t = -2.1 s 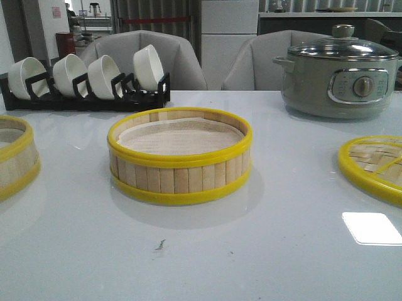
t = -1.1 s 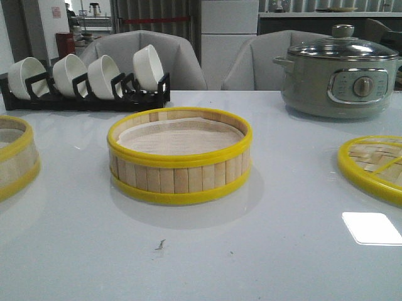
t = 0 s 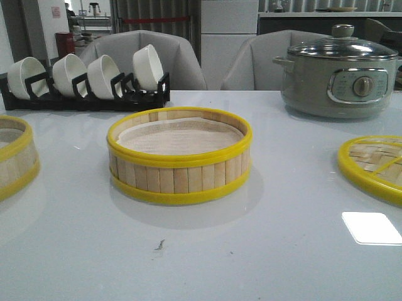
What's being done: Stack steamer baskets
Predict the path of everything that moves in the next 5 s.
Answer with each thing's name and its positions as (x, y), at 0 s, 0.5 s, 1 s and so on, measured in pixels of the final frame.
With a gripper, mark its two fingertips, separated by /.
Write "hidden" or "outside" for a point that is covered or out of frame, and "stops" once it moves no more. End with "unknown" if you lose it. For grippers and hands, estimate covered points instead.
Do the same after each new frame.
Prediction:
bamboo steamer basket with yellow rims: (16, 157) (16, 157) (16, 157) (16, 157) (16, 157) (16, 157) (16, 157) (16, 157) (16, 157) (16, 157) (56, 143)
left gripper: outside outside outside outside outside outside outside outside (0, 92)/(11, 92) (10, 134)/(30, 142) (68, 132)/(89, 142)

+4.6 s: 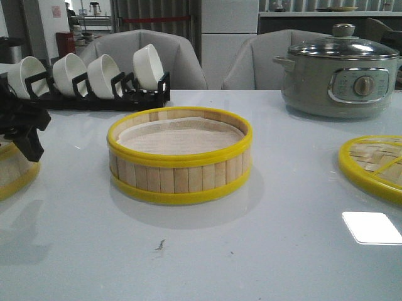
bamboo steamer basket with yellow rims: (16, 157) (71, 137) (126, 118) (172, 107) (177, 118) stops
left gripper: (14, 150)/(36, 161) (89, 126)/(109, 135) (163, 101)/(182, 109) (226, 90)/(243, 99) (231, 113)/(250, 122) (224, 111)/(255, 122) (203, 29)/(232, 39) outside outside outside outside

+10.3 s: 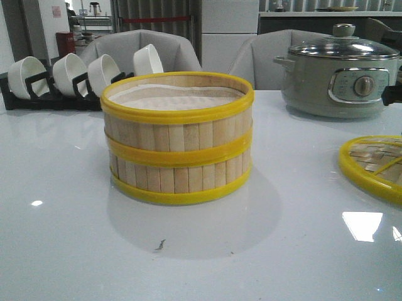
woven steamer lid with yellow rim: (376, 167) (376, 167) (376, 167) (376, 167) (376, 167) (376, 167) (376, 167) (376, 167) (371, 161) (334, 112) (297, 62)
right gripper: (401, 138)/(401, 138) (401, 142)/(401, 142) (401, 142)/(401, 142) (401, 142)/(401, 142) (401, 142)/(401, 142) (401, 142)/(401, 142) (401, 143)/(401, 143) (401, 145)/(401, 145) (401, 146)/(401, 146) outside outside

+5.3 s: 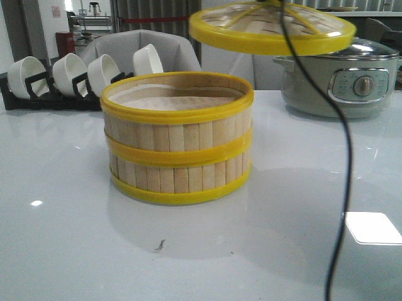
woven steamer lid with yellow rim: (272, 28) (186, 66) (175, 80) (175, 89) stops
right gripper: outside (166, 45)/(187, 43) (164, 54)/(184, 53) (163, 63)/(182, 62) (160, 63)/(184, 61) outside outside outside outside outside outside

